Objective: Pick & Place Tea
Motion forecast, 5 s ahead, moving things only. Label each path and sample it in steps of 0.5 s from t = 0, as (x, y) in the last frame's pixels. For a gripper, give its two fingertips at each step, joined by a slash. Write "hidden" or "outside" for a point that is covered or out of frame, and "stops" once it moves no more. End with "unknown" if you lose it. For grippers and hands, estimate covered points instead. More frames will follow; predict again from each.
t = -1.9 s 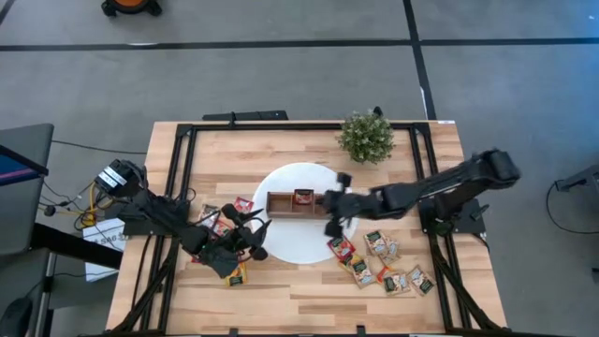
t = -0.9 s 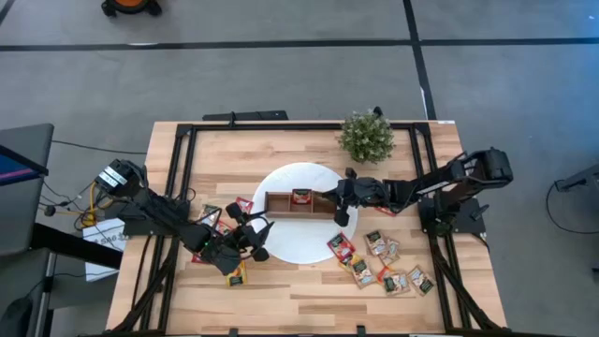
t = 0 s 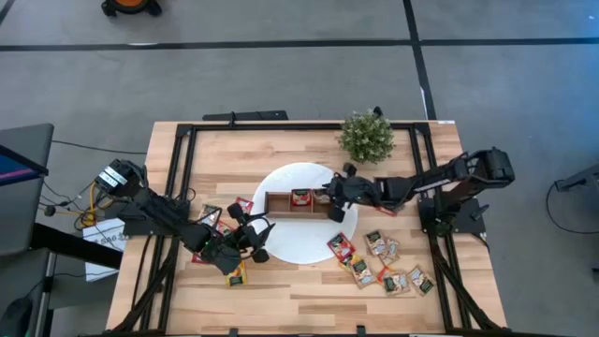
yellow tea packet: (236, 273) (236, 273) (236, 273) (236, 273) (236, 273) (236, 273) (236, 273) (236, 273) (236, 273) (239, 274) (248, 276)
robot's left gripper: (269, 213)/(275, 223) (269, 213)/(275, 223) (270, 213)/(275, 223) (272, 216)/(277, 226) (276, 215)/(281, 226) (276, 215)/(281, 226) (276, 215)/(281, 226) (271, 211)/(277, 221) (237, 226)/(242, 234) (217, 258)/(220, 268) (227, 261)/(229, 271)
robot's right gripper: (321, 190)/(322, 186) (322, 192)/(322, 192) (321, 198)/(321, 198) (323, 194)/(323, 194) (326, 194)/(326, 194) (325, 194)/(325, 194) (325, 185)/(326, 182) (324, 193)/(326, 184) (319, 204)/(320, 196) stops

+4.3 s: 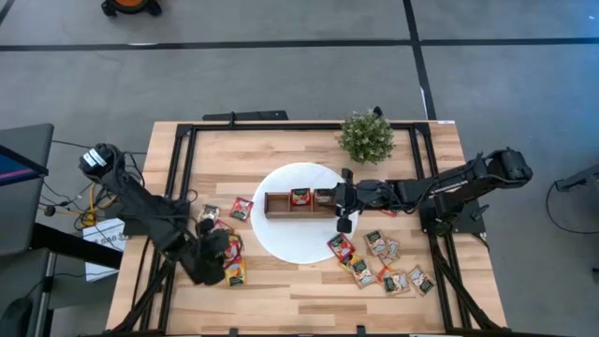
yellow tea packet: (236, 273) (245, 275) (253, 277) (262, 279) (262, 278) (261, 277) (261, 270) (260, 259) (268, 265) (273, 267) (272, 266)
robot's left gripper: (227, 248)/(230, 258) (214, 258)/(217, 267) (230, 271)/(232, 279) (261, 272)/(261, 273) (263, 264)/(263, 264) (254, 276)/(254, 276) (263, 301)/(263, 301) (249, 245)/(249, 245) (259, 279)/(259, 279) (264, 283)/(264, 283) (267, 279)/(267, 279)
robot's right gripper: (318, 205)/(319, 196) (318, 205)/(319, 197) (318, 205)/(318, 196) (317, 214)/(316, 206) (293, 278)/(290, 273) (277, 295)/(277, 295) (276, 260)/(277, 260) (279, 287)/(279, 287) (278, 280)/(278, 280) (287, 271)/(287, 270) (283, 272)/(288, 263)

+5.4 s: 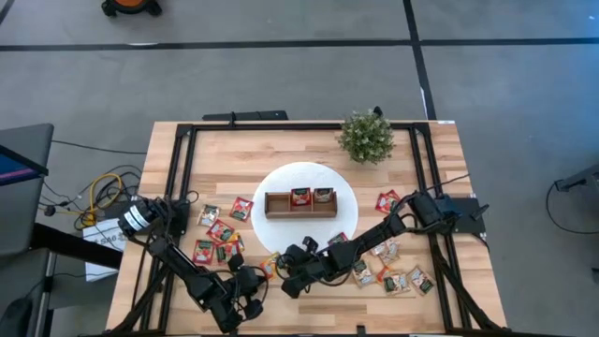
robot's left gripper: (268, 279)/(268, 279) (266, 282)/(266, 282) (265, 264)/(266, 267) (266, 266)/(267, 268) (266, 272)/(267, 274) (267, 274)/(268, 276) (268, 273)/(269, 275) (247, 259)/(252, 270) (253, 244)/(259, 256) (260, 254)/(263, 264) (267, 263)/(267, 265)
robot's right gripper: (285, 270)/(286, 267) (287, 262)/(287, 262) (292, 275)/(292, 275) (287, 282)/(290, 272) (284, 275)/(286, 269) (277, 280)/(281, 268) (278, 268)/(279, 266) (281, 259)/(281, 259) stops

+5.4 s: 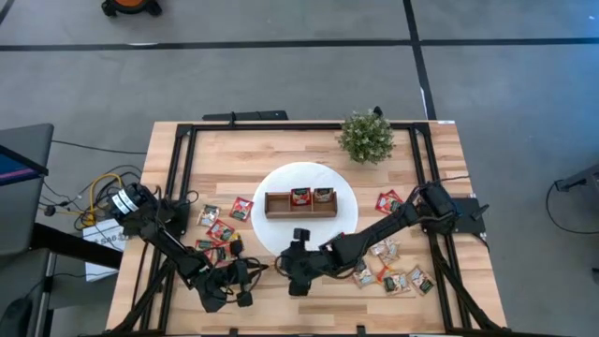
robot's left gripper: (268, 267)/(268, 267) (270, 269)/(270, 269) (260, 267)/(261, 277) (251, 267)/(253, 277) (251, 267)/(253, 277) (251, 267)/(253, 277) (252, 267)/(253, 277) (261, 258)/(265, 267) (243, 241)/(249, 248) (250, 230)/(253, 234) (237, 209)/(237, 209)
robot's right gripper: (280, 269)/(281, 256) (274, 274)/(273, 271) (274, 259)/(274, 259) (275, 202)/(275, 202) (274, 202)/(274, 202) (276, 195)/(277, 190) (275, 200)/(276, 190) (303, 271)/(299, 264) (313, 260)/(311, 253) (321, 225)/(321, 217) (326, 246)/(324, 239)

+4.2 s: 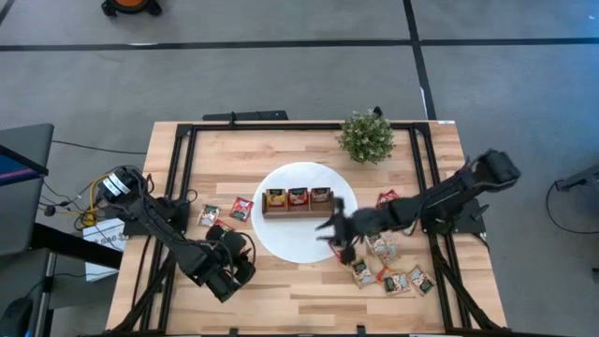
red tea packet: (241, 209) (243, 211) (244, 213) (247, 227) (253, 248) (260, 262) hidden (284, 280) (286, 281) (288, 282) (289, 278)
robot's left gripper: (246, 242)/(251, 249) (248, 218)/(248, 218) (238, 211)/(238, 211) (256, 253)/(256, 253) (249, 232)/(249, 232) (278, 273)/(278, 273) (258, 281)/(258, 281) (302, 276)/(302, 276) (293, 279)/(292, 281) (295, 269)/(294, 282) (293, 270)/(293, 275)
robot's right gripper: (317, 238)/(316, 230) (323, 232)/(322, 225) (325, 247)/(324, 240) stops

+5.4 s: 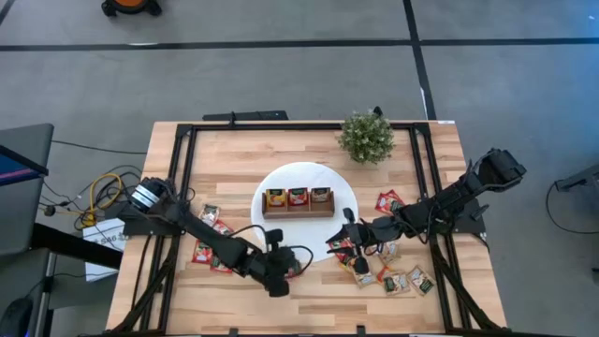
red tea packet: (291, 271) (296, 256) (300, 256) (300, 234) (296, 201) stops
robot's left gripper: (297, 260)/(297, 260) (298, 251)/(298, 251) (297, 255)/(297, 255) (278, 252)/(281, 256) (263, 252)/(266, 256) (264, 253)/(266, 257) (264, 253)/(266, 256) (264, 253)/(266, 256) (265, 253)/(267, 257) (265, 253)/(267, 257) (272, 240)/(275, 244)
robot's right gripper: (327, 252)/(326, 244) (314, 258)/(313, 246) (302, 264)/(302, 261) (305, 227)/(305, 227) (303, 199)/(303, 199) (303, 199)/(303, 196) (304, 194)/(304, 194) (306, 196)/(306, 196) (302, 195)/(302, 195) (300, 194)/(300, 192) (302, 202)/(302, 202)

